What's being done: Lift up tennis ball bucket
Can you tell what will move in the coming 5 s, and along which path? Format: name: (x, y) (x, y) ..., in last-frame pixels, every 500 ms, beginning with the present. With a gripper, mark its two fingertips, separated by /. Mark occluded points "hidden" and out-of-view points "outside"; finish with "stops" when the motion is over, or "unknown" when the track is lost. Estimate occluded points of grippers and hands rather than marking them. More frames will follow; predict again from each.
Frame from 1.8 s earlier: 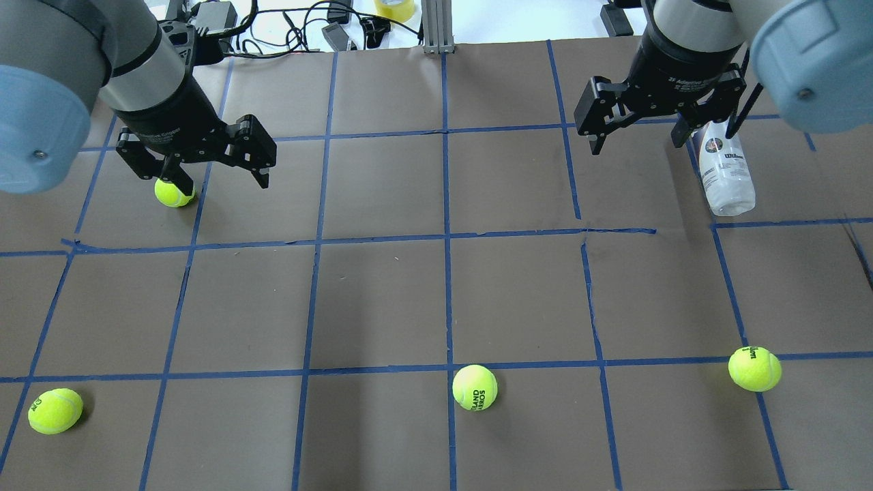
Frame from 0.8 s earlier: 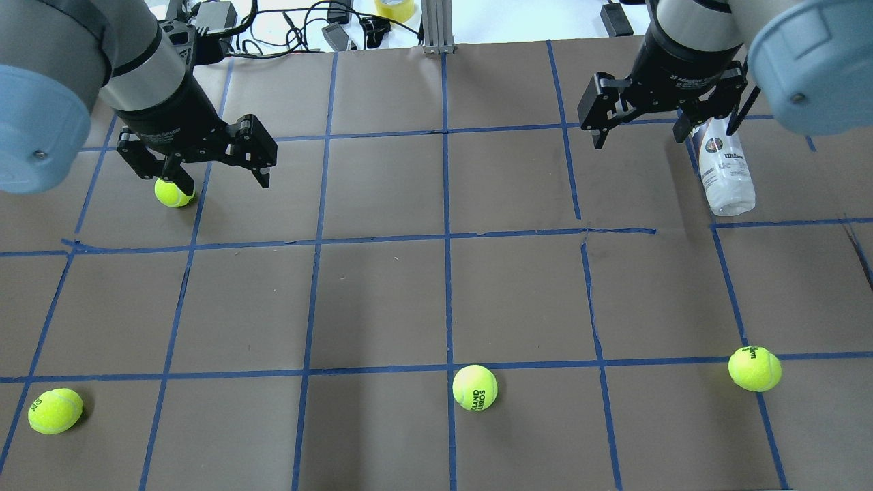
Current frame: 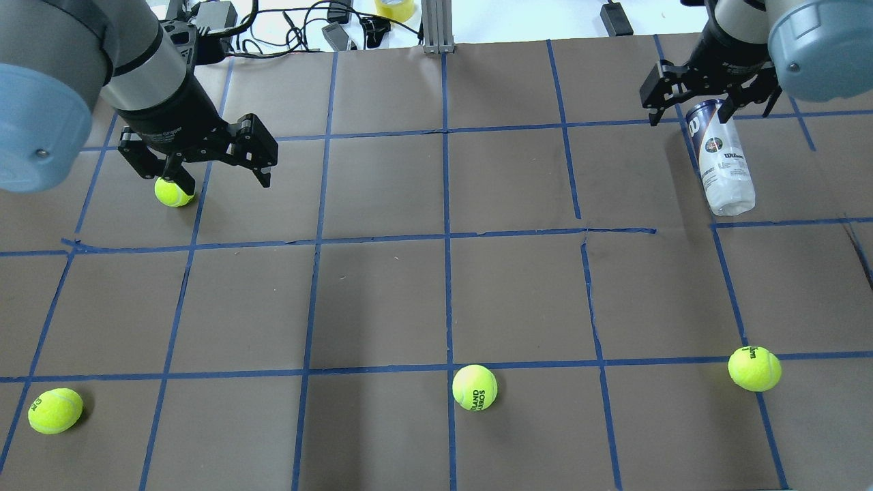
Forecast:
white and blue tennis ball can: (722, 158) (722, 158) (722, 158) (722, 158) (722, 158) (722, 158) (720, 151) (674, 132) (576, 137) (493, 151) (443, 176)
robot's left gripper: (195, 190)/(264, 182) (195, 190)/(264, 182) (195, 190)/(264, 182) (194, 189)/(263, 182) (194, 189)/(263, 182) (194, 189)/(263, 182) (195, 188)/(264, 181) (195, 187)/(264, 180) (186, 180)/(256, 172) (166, 166)/(236, 157) (139, 152)/(210, 148)
robot's right gripper: (676, 118)/(737, 114) (715, 129)/(767, 124) (706, 142)/(753, 138) (695, 158)/(739, 155) (693, 165)/(736, 162) (694, 167)/(734, 164) (700, 164)/(728, 161) (654, 146)/(682, 137) (561, 156)/(581, 134) (483, 172)/(490, 143) (433, 206)/(429, 177)

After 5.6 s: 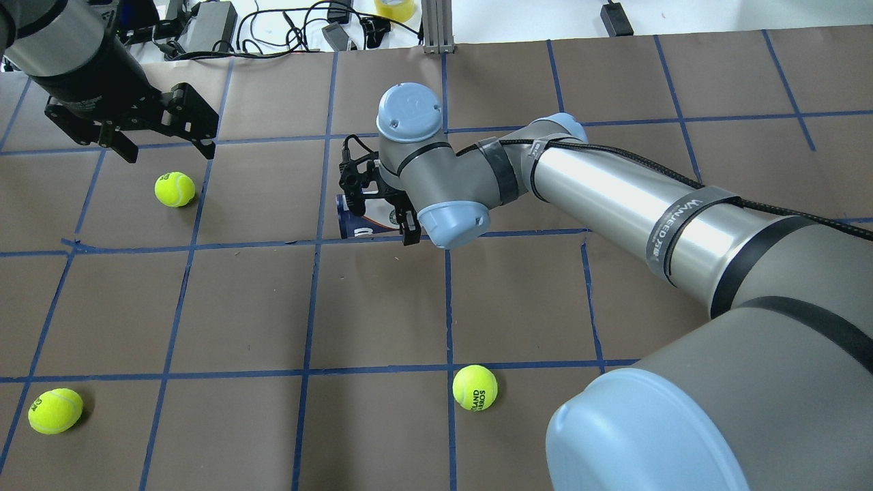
white and blue tennis ball can: (397, 213) (393, 219) (390, 222) (390, 222) (390, 222) (390, 222) (390, 222) (390, 222) (390, 222) (390, 221) (384, 201)
robot's left gripper: (138, 157)/(210, 153) (140, 158)/(211, 154) (144, 160)/(215, 156) (162, 167)/(229, 161) (228, 183)/(282, 175) (282, 199)/(325, 187) (304, 216)/(343, 202) (319, 227)/(355, 210) (329, 242)/(363, 224) (339, 241)/(362, 228) (348, 214)/(355, 209)
robot's right gripper: (406, 232)/(399, 203) (407, 244)/(397, 202) (443, 208)/(438, 162) (523, 170)/(530, 120) (556, 138)/(587, 93) (598, 143)/(657, 108) (599, 140)/(669, 118) stops

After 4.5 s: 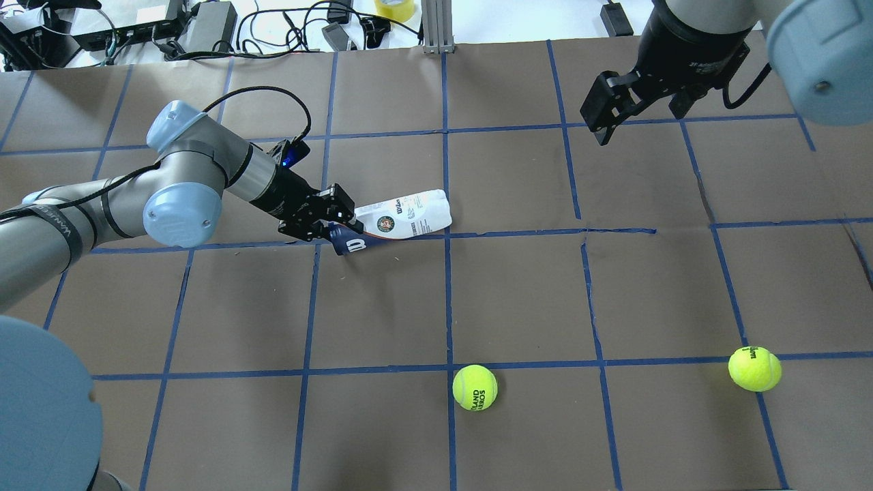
white and blue tennis ball can: (390, 221) (384, 199) (361, 172) (339, 162) (344, 172) (341, 173) (344, 176) (354, 175) (361, 169) stops
robot's left gripper: (340, 240)/(362, 228) (347, 211)/(355, 206) (325, 164)/(330, 162) (325, 142)/(325, 142) (341, 151)/(341, 151) (342, 152)/(342, 152) (344, 157)/(344, 157) (338, 154)/(362, 155) (330, 136)/(377, 137) (303, 109)/(359, 109) (231, 99)/(298, 96)

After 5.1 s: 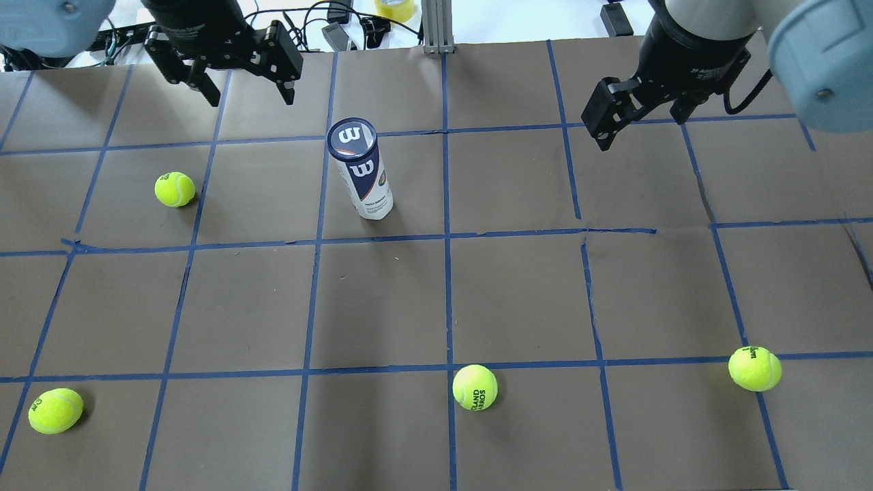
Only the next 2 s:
robot's left gripper: (219, 102)/(287, 99) (168, 134)/(238, 131) (159, 149)/(229, 146) stops

